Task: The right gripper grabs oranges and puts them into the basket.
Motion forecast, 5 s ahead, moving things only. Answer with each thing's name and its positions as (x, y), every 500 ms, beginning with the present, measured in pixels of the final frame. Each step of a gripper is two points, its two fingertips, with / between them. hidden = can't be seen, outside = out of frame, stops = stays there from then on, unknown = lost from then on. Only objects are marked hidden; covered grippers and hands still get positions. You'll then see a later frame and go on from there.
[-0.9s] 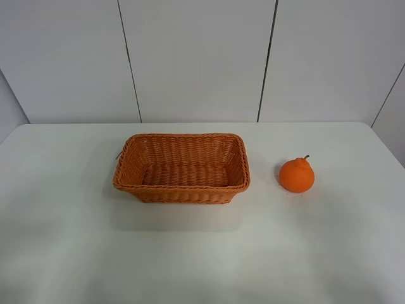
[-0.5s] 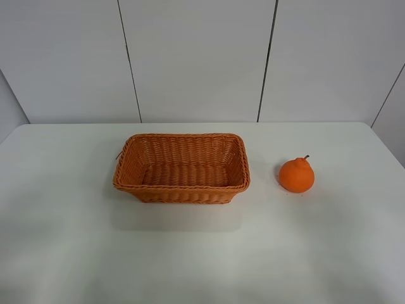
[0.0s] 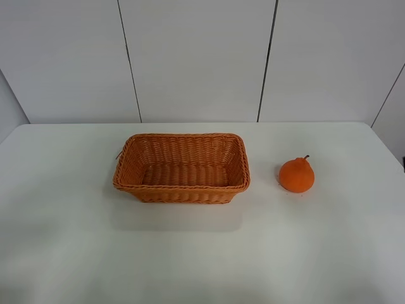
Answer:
orange with stem: (297, 175) (297, 175) (297, 175) (297, 175) (297, 175) (298, 174) (303, 125) (254, 108) (199, 142) (185, 158) (182, 163)
black robot gripper: outside (292, 146)/(332, 141) (283, 160)/(322, 154) (282, 168)/(319, 164) (280, 177)/(315, 173) (290, 173)/(310, 169) (298, 124)/(314, 118) (249, 108)/(264, 101) (193, 143)/(206, 136) (191, 134)/(212, 126) (203, 106)/(237, 96)

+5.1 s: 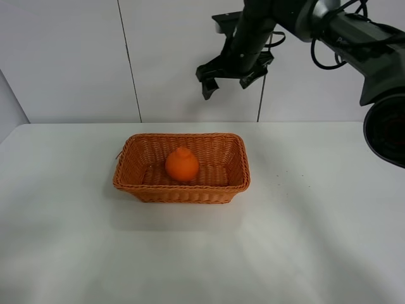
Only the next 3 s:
black robot gripper: (206, 99)/(244, 89) (280, 93)/(318, 90) (303, 95)/(343, 95) (323, 108)/(371, 108) outside outside outside

